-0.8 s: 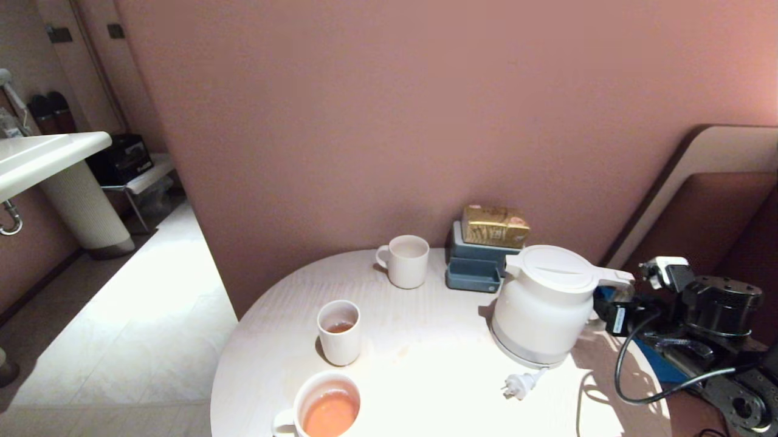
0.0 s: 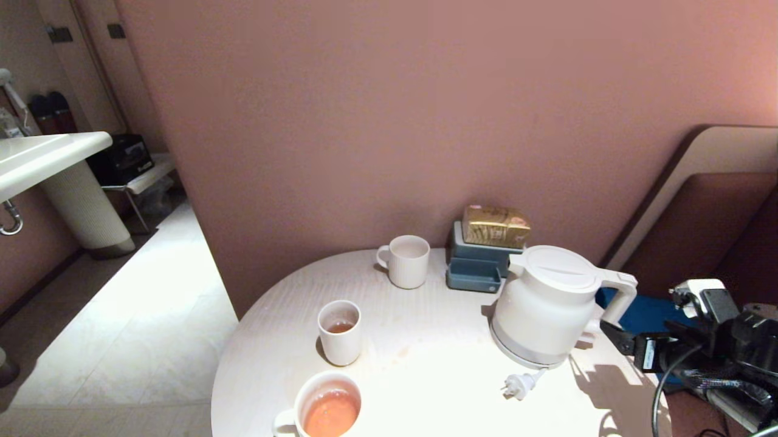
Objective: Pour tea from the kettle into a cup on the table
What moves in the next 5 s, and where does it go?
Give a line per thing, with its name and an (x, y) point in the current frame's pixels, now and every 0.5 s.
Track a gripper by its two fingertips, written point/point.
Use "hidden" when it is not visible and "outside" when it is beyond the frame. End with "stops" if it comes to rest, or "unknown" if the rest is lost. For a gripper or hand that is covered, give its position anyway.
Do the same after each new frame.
robot's right gripper: (602, 320)/(662, 319) (623, 340)/(692, 338) (659, 370)/(737, 364) outside outside outside outside outside outside outside outside

